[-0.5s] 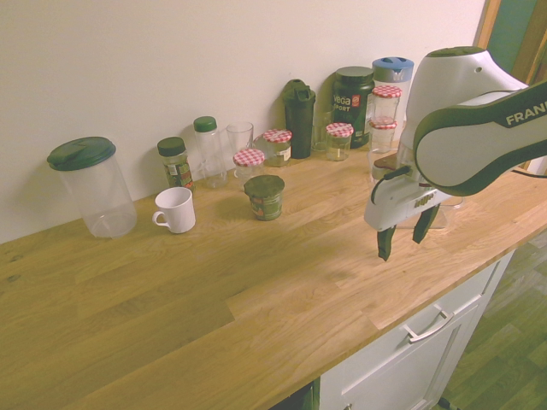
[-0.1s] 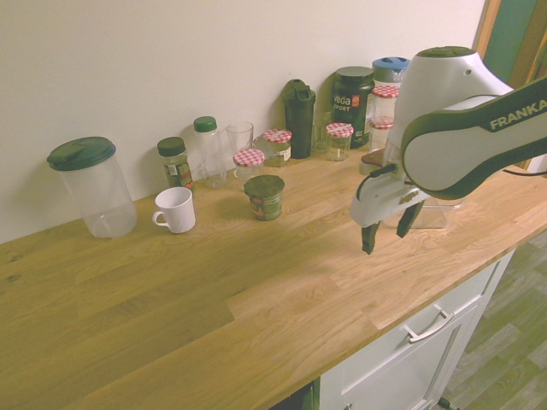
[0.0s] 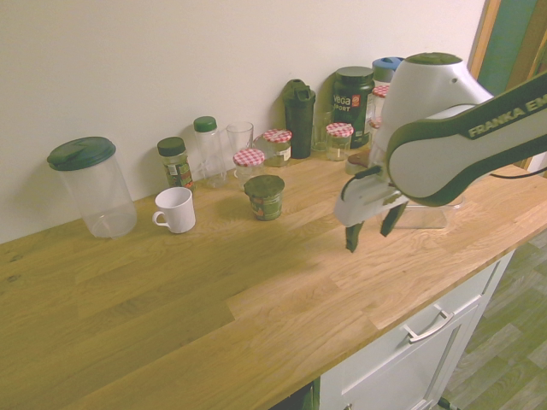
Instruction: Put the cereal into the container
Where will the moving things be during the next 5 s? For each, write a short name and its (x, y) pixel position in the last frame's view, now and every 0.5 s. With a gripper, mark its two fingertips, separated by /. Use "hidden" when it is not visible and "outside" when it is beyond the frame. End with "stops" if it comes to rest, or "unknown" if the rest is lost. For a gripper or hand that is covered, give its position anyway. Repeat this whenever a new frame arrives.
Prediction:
green cereal cup: (265, 197) (265, 197) (265, 197) (265, 197) (265, 195) (272, 185) (326, 139) (400, 126) (414, 158) (412, 175) (410, 179)
robot gripper: (352, 251)/(384, 235) (304, 233)/(333, 219) (261, 217)/(288, 204) (255, 215)/(283, 200) (254, 209)/(281, 197) (261, 199)/(288, 187) (315, 153)/(344, 141) (387, 139)/(416, 130) (400, 169)/(428, 161) (398, 185)/(426, 178) (396, 188)/(424, 183)

